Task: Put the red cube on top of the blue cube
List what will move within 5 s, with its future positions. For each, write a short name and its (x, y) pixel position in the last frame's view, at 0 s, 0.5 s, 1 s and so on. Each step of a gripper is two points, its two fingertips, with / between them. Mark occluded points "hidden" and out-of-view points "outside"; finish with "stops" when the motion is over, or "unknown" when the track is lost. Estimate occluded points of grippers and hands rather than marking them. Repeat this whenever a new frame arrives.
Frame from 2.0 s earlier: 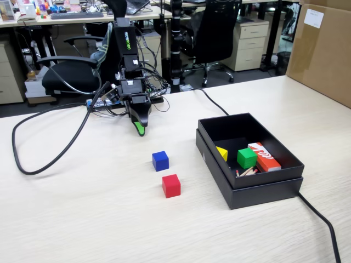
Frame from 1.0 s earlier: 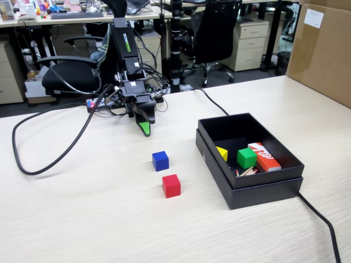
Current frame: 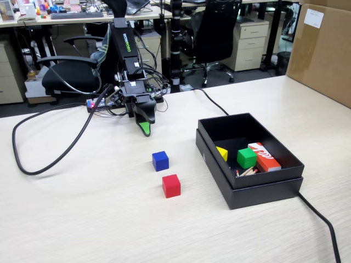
red cube: (171, 186) (171, 186) (171, 186) (171, 186) (171, 186) (171, 186) (170, 183) (169, 181) (168, 157) (161, 132) (159, 134)
black robot gripper: (148, 136)/(152, 123) (148, 136)/(152, 123) (149, 126)/(155, 121) (158, 124)/(165, 118) (163, 151)/(169, 151) (167, 178)/(174, 184) (167, 178)/(173, 186) (168, 179)/(172, 188) (166, 157)/(170, 165) (159, 134)/(162, 141) (158, 135)/(161, 142)

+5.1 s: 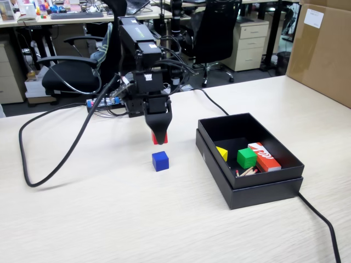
red cube: (160, 135) (160, 144) (161, 149) stops
black robot gripper: (159, 136)/(161, 144) (159, 146)/(161, 154) (160, 150)/(162, 159) (160, 151)/(162, 159) (160, 151)/(162, 159) (160, 152)/(164, 161) (155, 138)/(159, 145) (149, 121)/(154, 125) (147, 119)/(151, 118) (147, 126)/(151, 120) (147, 134)/(150, 122)

